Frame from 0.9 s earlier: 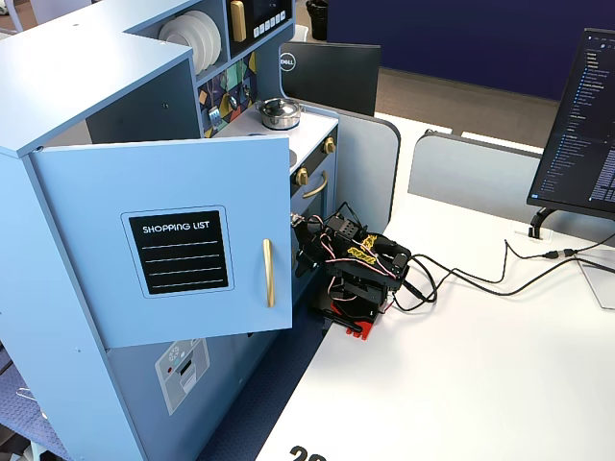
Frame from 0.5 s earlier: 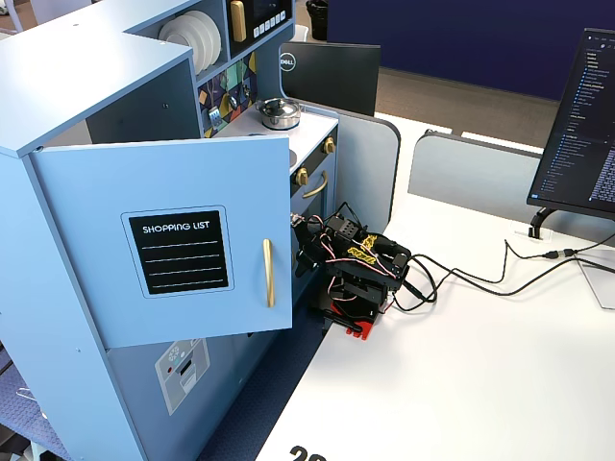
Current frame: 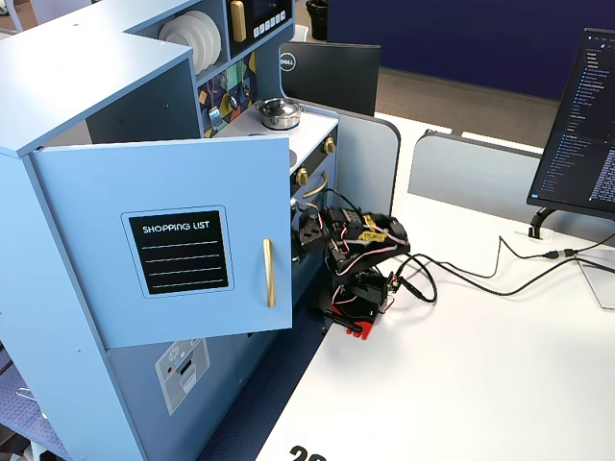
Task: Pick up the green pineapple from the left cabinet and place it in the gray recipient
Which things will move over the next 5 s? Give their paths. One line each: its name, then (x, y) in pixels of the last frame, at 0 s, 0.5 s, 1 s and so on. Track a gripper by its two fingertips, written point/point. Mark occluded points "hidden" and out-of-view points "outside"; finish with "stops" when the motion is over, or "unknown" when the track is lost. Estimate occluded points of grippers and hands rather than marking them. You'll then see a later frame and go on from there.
green toy pineapple: hidden hidden hidden hidden hidden hidden hidden (260, 126) (227, 132) hidden hidden
black robot gripper: (266, 257)/(267, 267) (244, 248)/(241, 268) (224, 242)/(218, 268) (208, 242)/(200, 269) (200, 246)/(194, 261) (211, 230)/(206, 244) (253, 196)/(248, 209) (258, 127)/(251, 137) (228, 133)/(220, 143) (224, 140)/(211, 156) (251, 152)/(239, 172)

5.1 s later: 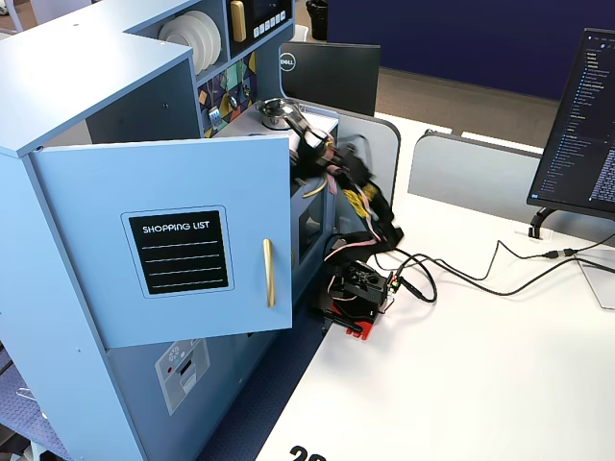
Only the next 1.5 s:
black robot gripper: (258, 155)/(246, 175) (271, 218)/(268, 231) (283, 269)/(287, 277) (286, 272)/(291, 278)

